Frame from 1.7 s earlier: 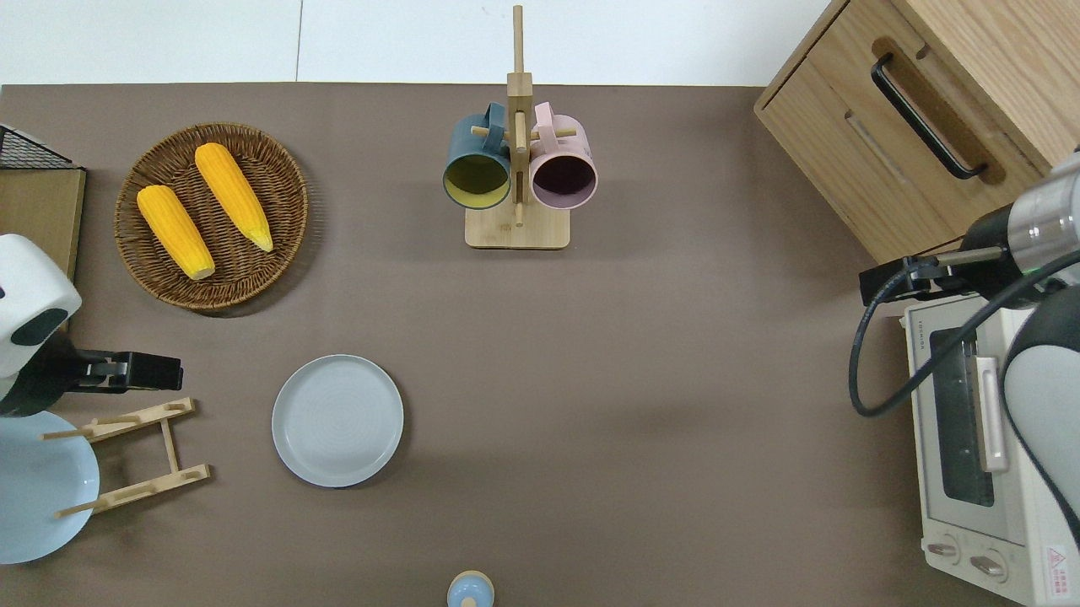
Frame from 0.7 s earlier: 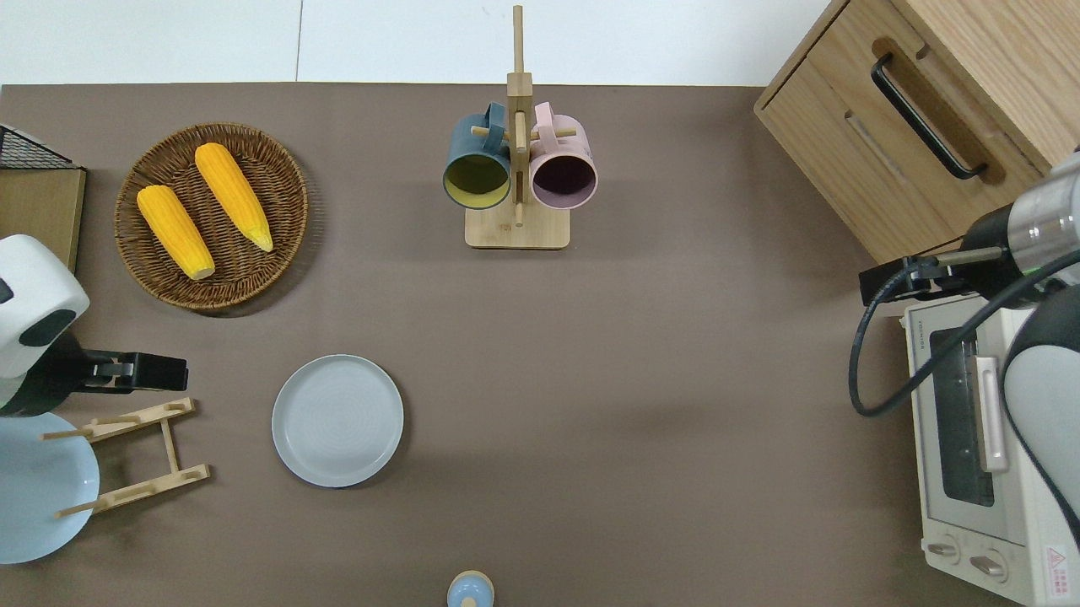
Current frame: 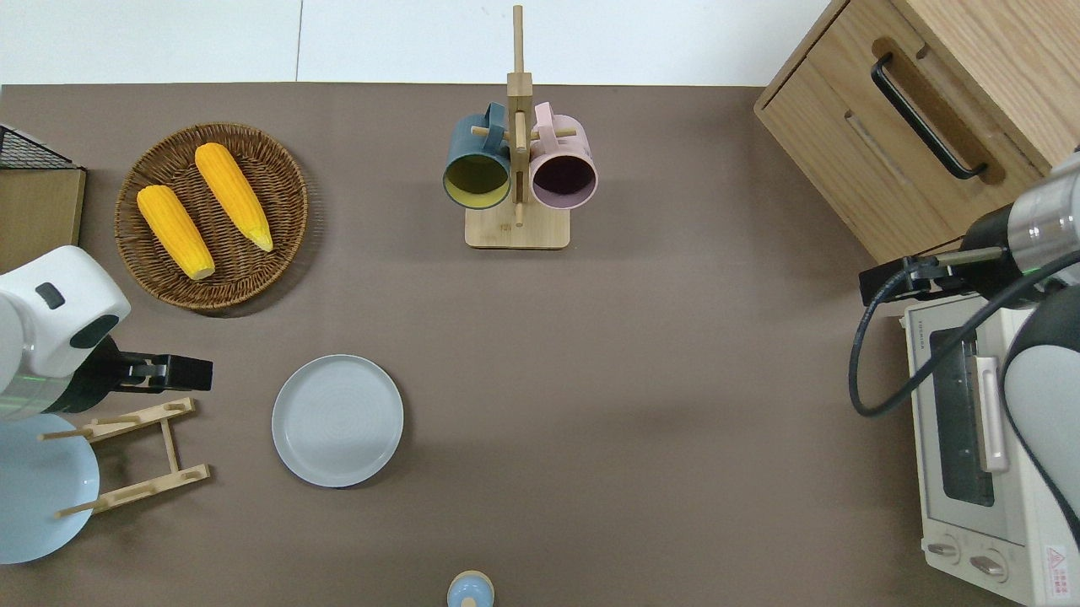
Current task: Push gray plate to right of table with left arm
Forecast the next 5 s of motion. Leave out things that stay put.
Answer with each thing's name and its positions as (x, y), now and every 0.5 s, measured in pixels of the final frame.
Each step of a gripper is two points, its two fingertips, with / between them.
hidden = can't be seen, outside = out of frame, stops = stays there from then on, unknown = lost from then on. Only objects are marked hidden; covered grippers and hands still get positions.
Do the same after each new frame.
robot's left gripper: (207, 382)/(124, 382) (222, 397)/(141, 397) (239, 404)/(163, 406) (250, 413)/(176, 418) (263, 417)/(191, 424) (275, 423)/(207, 430) (290, 428)/(226, 435) (304, 432)/(243, 437) (308, 433)/(248, 438) (304, 432)/(257, 436) (283, 431)/(282, 431)

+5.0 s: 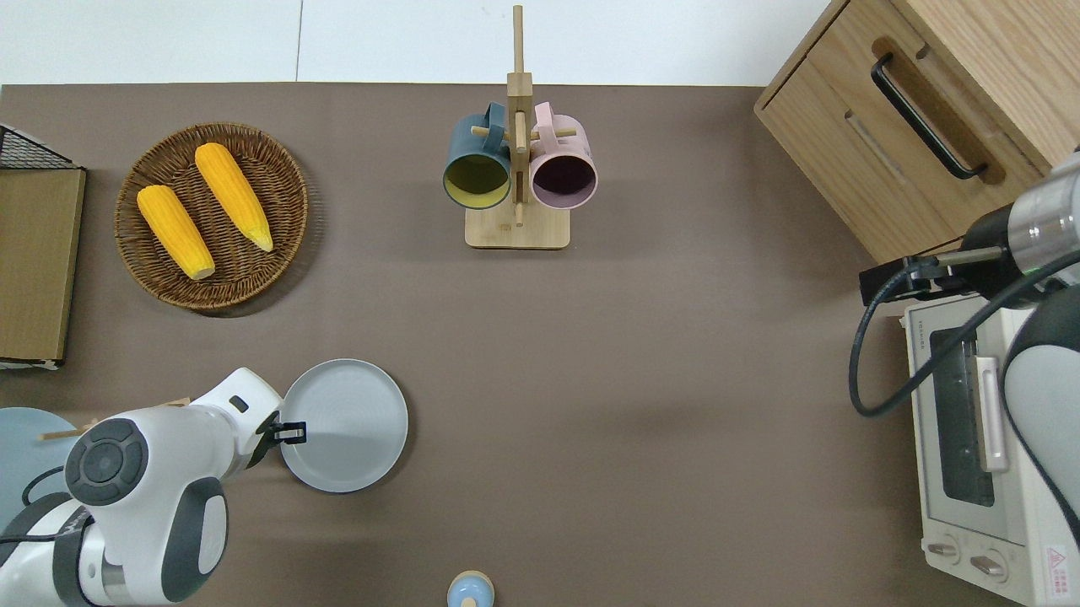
gray plate: (343, 425) (346, 425) (390, 421) (438, 417) (484, 415) (532, 414) (585, 416) (632, 413) (670, 411) (685, 411) (688, 411)
robot's left gripper: (283, 431)/(282, 431) (285, 430)/(285, 430) (328, 428)/(328, 428) (376, 427)/(375, 427) (425, 425)/(424, 426) (468, 427)/(467, 427) (522, 433)/(522, 433) (573, 432)/(573, 432) (611, 432)/(611, 432) (625, 431)/(624, 432) (643, 423)/(607, 436)

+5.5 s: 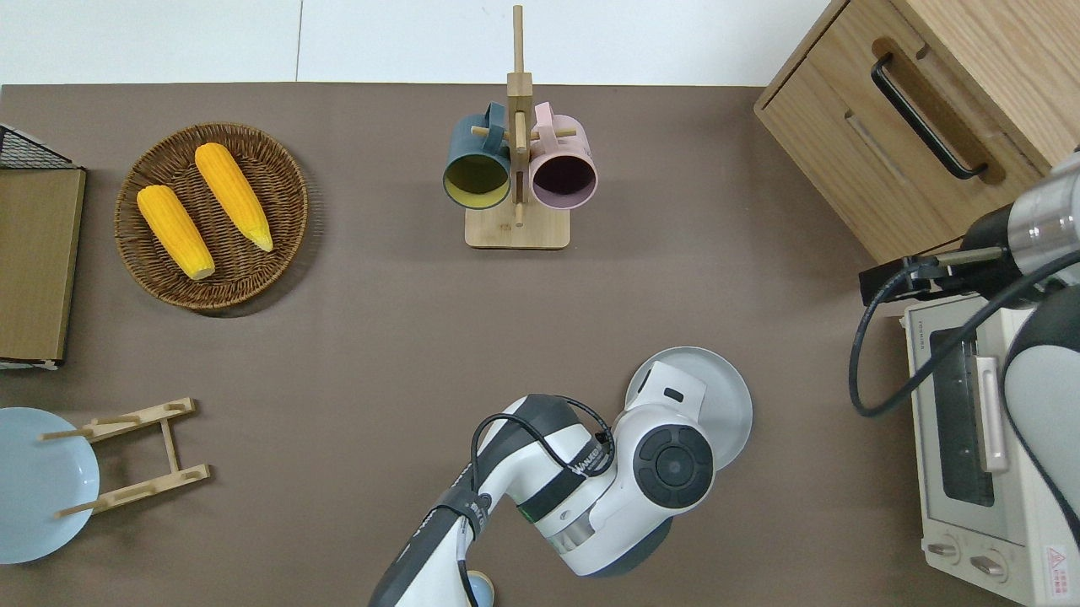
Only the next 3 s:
robot's left gripper: (655, 416)/(599, 436) (619, 394)/(559, 410) (522, 375)/(456, 387) (433, 370)/(361, 379) (347, 361)/(272, 367) (265, 357)/(185, 358) (190, 351)/(104, 352)

